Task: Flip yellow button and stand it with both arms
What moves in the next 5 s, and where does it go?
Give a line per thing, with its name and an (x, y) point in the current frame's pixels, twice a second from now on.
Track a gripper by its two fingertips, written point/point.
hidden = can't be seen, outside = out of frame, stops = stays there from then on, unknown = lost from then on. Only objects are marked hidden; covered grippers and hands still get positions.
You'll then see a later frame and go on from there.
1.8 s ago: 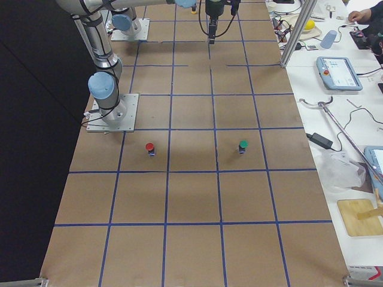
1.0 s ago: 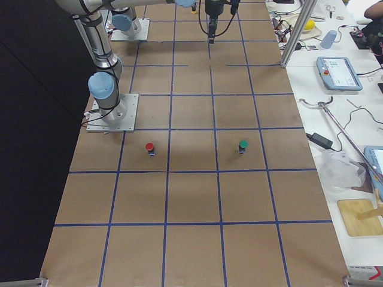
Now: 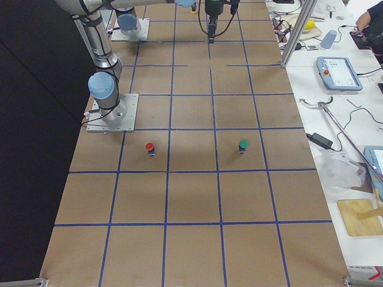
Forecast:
yellow button: (194, 9) (194, 9) (194, 9) (194, 9) (194, 9) (194, 7) (195, 4) (198, 6) (202, 9) (204, 10) hidden
robot's left gripper: outside outside outside outside/(191, 2) (200, 1)/(193, 6) (197, 5)/(194, 7) (198, 4)/(195, 5) (201, 1)/(199, 1) (205, 2)/(203, 1) (206, 6)/(204, 2) (206, 1)/outside

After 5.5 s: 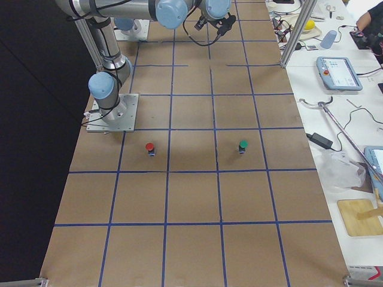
yellow button: hidden hidden hidden hidden hidden hidden hidden hidden (199, 22) (200, 49) (201, 78)
robot's left gripper: outside outside outside outside outside outside outside outside (204, 7)/outside (204, 4)/(204, 4) outside
robot's right gripper: (213, 7)/(200, 23) outside/(189, 7) outside outside outside outside outside outside/(196, 1) (200, 19)/(194, 24) (201, 45)/(200, 51) (211, 72)/(214, 77)

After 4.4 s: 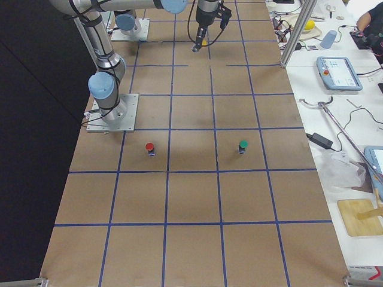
yellow button: (200, 45) (201, 73) (203, 102) (204, 130) (201, 139) (197, 147) stops
robot's left gripper: (204, 6)/(204, 4) outside outside outside stops
robot's right gripper: (200, 41)/(198, 47) (210, 68)/(212, 73) (213, 104)/(216, 109) (203, 127)/(205, 132) (197, 139)/(199, 145) (196, 147)/(197, 153) (195, 140)/(198, 154) (205, 121)/(208, 137) (208, 81)/(209, 97) (207, 48)/(208, 61) (207, 40)/(206, 52)

